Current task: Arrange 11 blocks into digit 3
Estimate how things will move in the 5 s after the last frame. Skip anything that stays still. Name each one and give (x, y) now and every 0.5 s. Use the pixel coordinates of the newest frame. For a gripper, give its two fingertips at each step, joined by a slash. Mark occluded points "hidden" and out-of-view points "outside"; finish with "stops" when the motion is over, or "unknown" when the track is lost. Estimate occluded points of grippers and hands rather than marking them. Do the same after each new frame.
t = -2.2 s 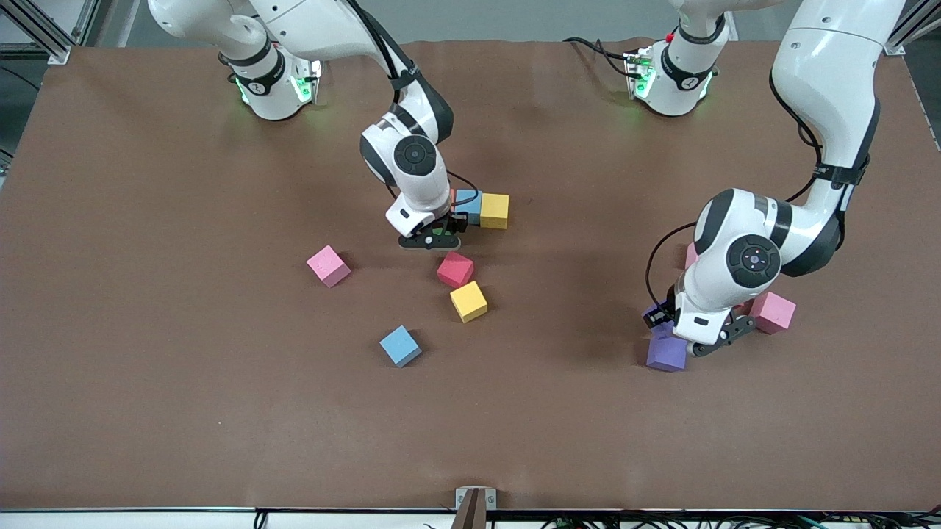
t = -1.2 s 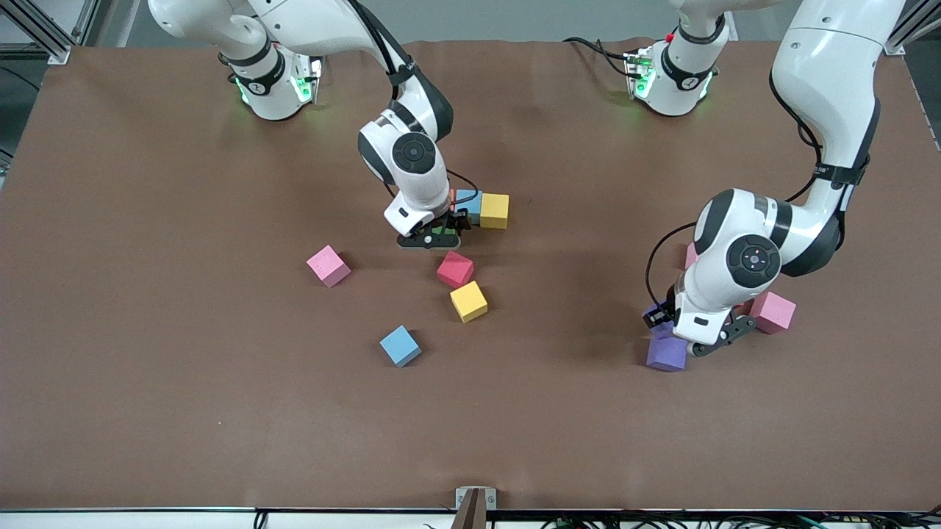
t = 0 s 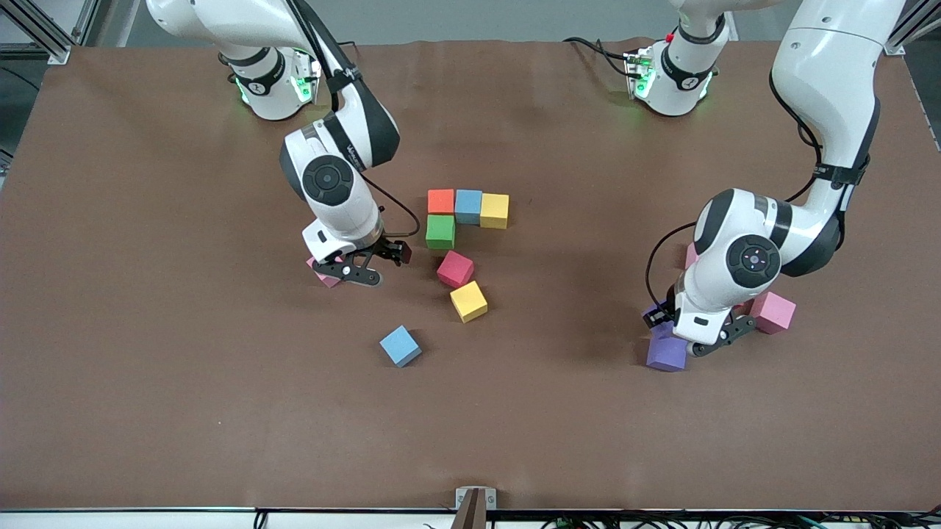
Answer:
red cube: (456, 270) (456, 270) (456, 270) (456, 270) (456, 270) (454, 271) (451, 274) (450, 274) (445, 271) (438, 265) (433, 262)
robot's right gripper: (358, 253)/(398, 262) (391, 247)/(427, 264) (433, 249)/(465, 269) (441, 249)/(472, 269) (440, 251)/(469, 270) (441, 257)/(465, 273) (439, 263)/(461, 276) (441, 269)/(460, 276) (436, 273)/(457, 276) (425, 265)/(446, 266) (423, 263)/(444, 265)

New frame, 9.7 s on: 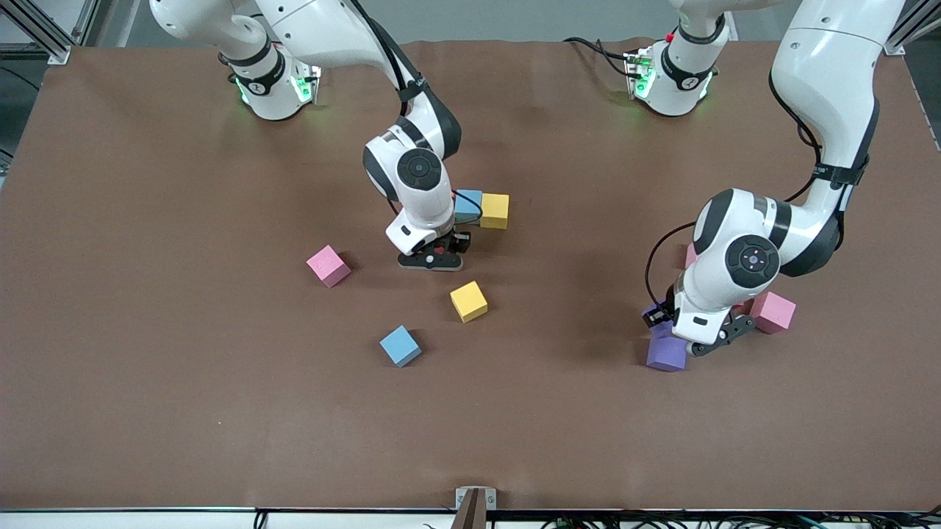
purple cube: (662, 322) (662, 322) (662, 322) (662, 322) (662, 322) (662, 322) (662, 322) (662, 322) (662, 322) (656, 320) (635, 314)
robot's left gripper: (653, 320)/(675, 309) (653, 320)/(675, 309) (653, 320)/(675, 309) (653, 320)/(674, 309) (653, 320)/(674, 309) (653, 320)/(674, 309) (653, 320)/(674, 309) (653, 320)/(674, 309) (653, 320)/(674, 309) (652, 320)/(674, 308) (630, 316)/(650, 302)

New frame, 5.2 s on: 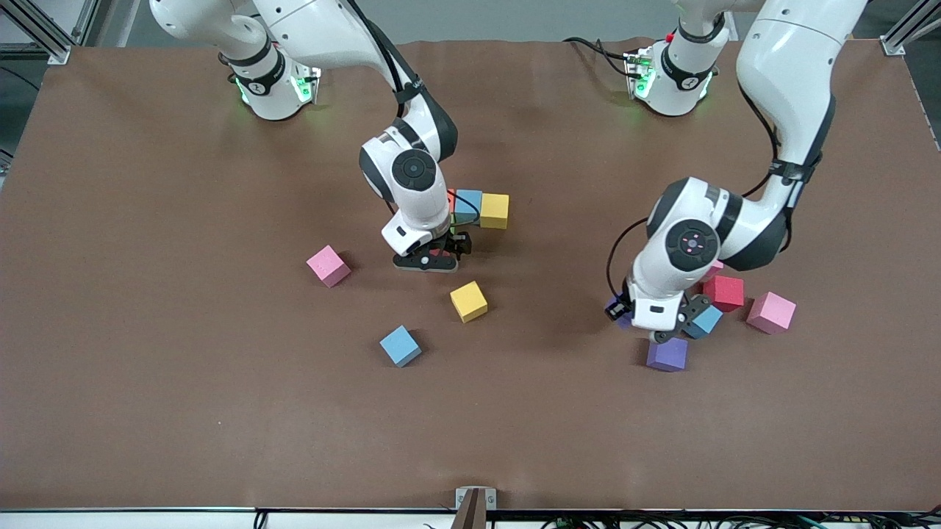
purple cube: (623, 310) (595, 300) (586, 297) (584, 295) (577, 294) (566, 294) (546, 283) (521, 268) (518, 267) (493, 257) (471, 257)
robot's left gripper: (616, 313)/(635, 297) (584, 304)/(602, 286) (578, 301)/(595, 283) (578, 301)/(589, 280) (572, 302)/(576, 279) (566, 305)/(567, 281) (540, 289)/(542, 266) (517, 275)/(519, 253) (516, 276)/(517, 254) (488, 263)/(487, 241) (469, 267)/(467, 246)
robot's right gripper: (420, 254)/(458, 256) (423, 254)/(460, 257) (423, 254)/(461, 257) (424, 253)/(462, 256) (424, 253)/(462, 256) (422, 258)/(461, 261) (429, 266)/(467, 277) (412, 258)/(441, 283) (366, 271)/(395, 300) (339, 287)/(372, 312) (339, 281)/(365, 313)

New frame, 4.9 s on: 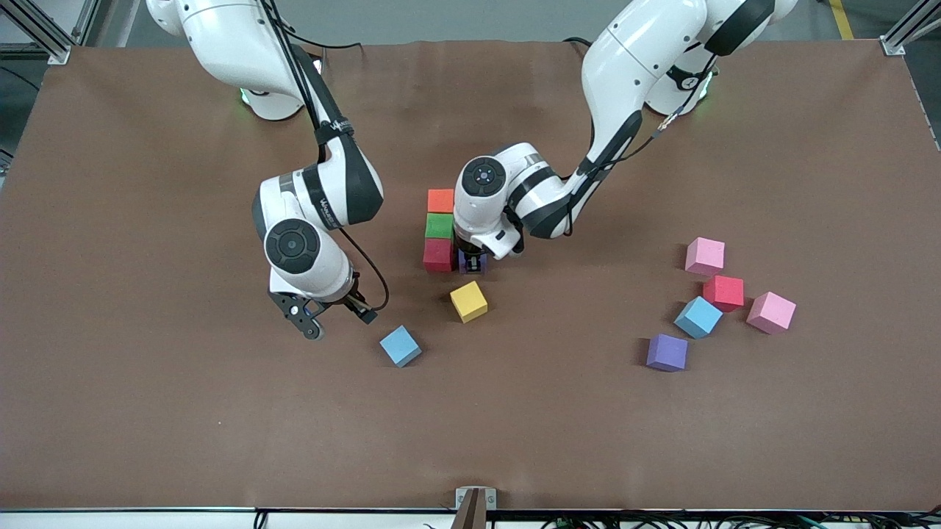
yellow cube: (469, 301) (469, 301) (469, 301) (469, 301) (469, 301) (469, 301) (469, 301) (469, 302) (467, 304) (457, 303) (434, 295)
robot's left gripper: (470, 267)/(468, 246) (465, 267)/(464, 246) (464, 268)/(463, 245) (463, 276)/(461, 241) (469, 271)/(468, 235) (505, 278)/(509, 241) (575, 302)/(581, 264) (632, 335)/(638, 295) (667, 362)/(670, 322) stops
robot's right gripper: (338, 282)/(366, 312) (341, 289)/(358, 327) (349, 286)/(369, 323) (393, 289)/(408, 327) (420, 302)/(434, 339) (444, 290)/(461, 325) (456, 283)/(474, 316) (462, 289)/(476, 313) (461, 294)/(475, 310) (449, 296)/(470, 303) (422, 289)/(444, 290)

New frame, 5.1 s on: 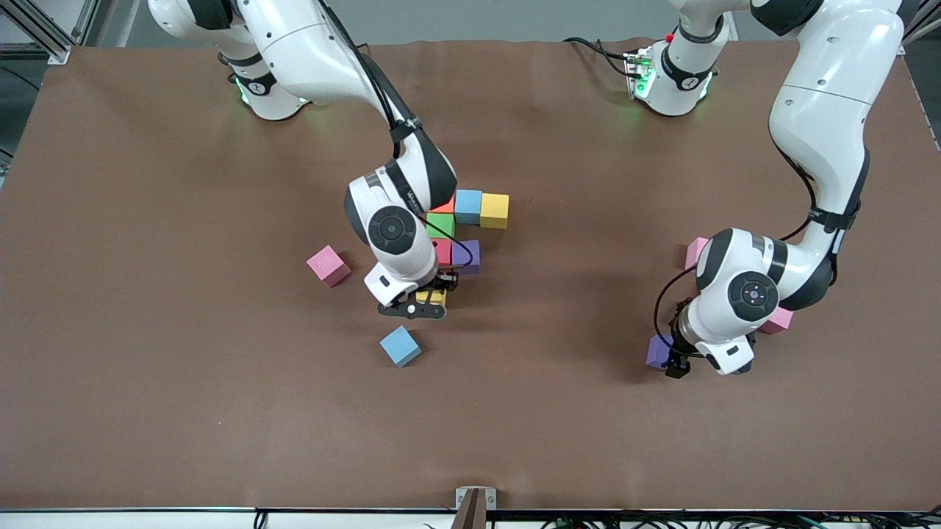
purple cube: (665, 351) (663, 351) (651, 350) (590, 322) (540, 296) (509, 276) (500, 268) (494, 261) stops
robot's left gripper: (667, 366)/(673, 327) (665, 365)/(669, 337) (653, 365)/(655, 341) (592, 337)/(592, 314) (536, 304)/(536, 282) (508, 284)/(509, 262) (500, 277)/(501, 256) (495, 272)/(496, 250) (492, 270)/(494, 249) (490, 277)/(493, 241) (505, 268)/(510, 231)

